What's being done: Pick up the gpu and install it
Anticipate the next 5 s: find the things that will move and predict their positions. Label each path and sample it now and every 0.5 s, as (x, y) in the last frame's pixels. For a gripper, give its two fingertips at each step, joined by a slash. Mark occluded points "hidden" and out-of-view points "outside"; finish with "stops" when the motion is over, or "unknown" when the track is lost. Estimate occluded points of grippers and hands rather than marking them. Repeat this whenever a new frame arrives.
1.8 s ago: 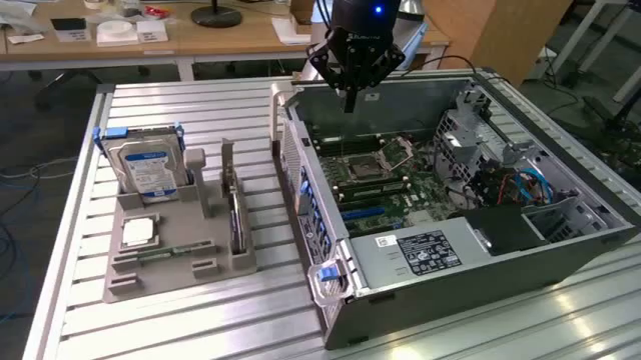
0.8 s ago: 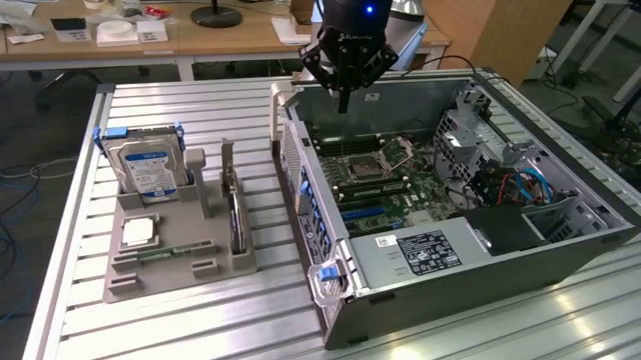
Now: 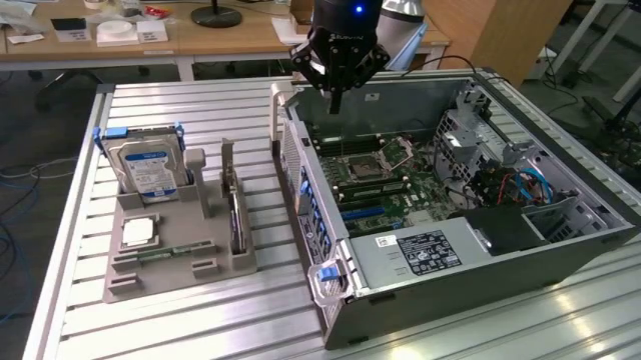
gripper: (333, 110)/(332, 110) (327, 111)/(327, 111) (322, 111)/(322, 111) (318, 112)/(317, 112) (313, 112)/(312, 112) (307, 112)/(307, 112) (302, 113)/(302, 113) (297, 113)/(297, 113) (292, 114)/(291, 114) (286, 114)/(286, 114) (281, 115)/(280, 115)

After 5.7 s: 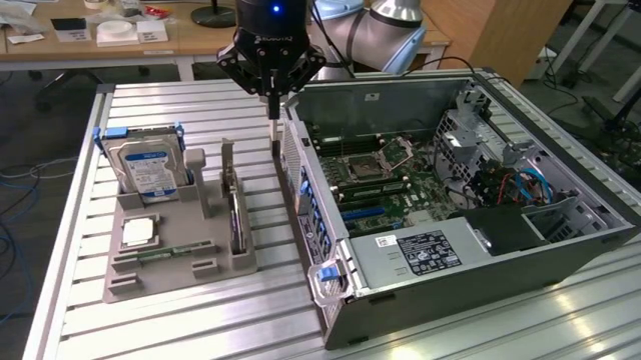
gripper: (273, 116)/(272, 116) (268, 116)/(267, 116) (262, 117)/(262, 117) (257, 117)/(256, 117) (251, 118)/(251, 118) (245, 118)/(244, 118) (239, 119)/(239, 119) (233, 119)/(232, 119) (226, 120)/(225, 120) (219, 120)/(219, 120) (214, 121)/(214, 121)

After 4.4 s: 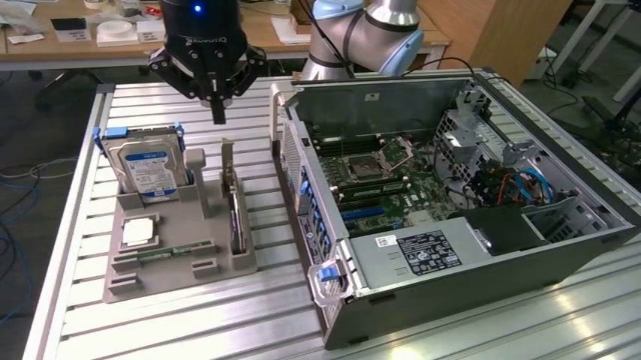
gripper: (221, 120)/(220, 120) (215, 121)/(215, 121) (214, 121)/(213, 121) (214, 121)/(213, 121) (214, 121)/(213, 121) (218, 121)/(209, 121) (225, 120)/(201, 121) (232, 118)/(193, 120) (239, 117)/(191, 120) (240, 119)/(192, 122) (241, 122)/(192, 125)

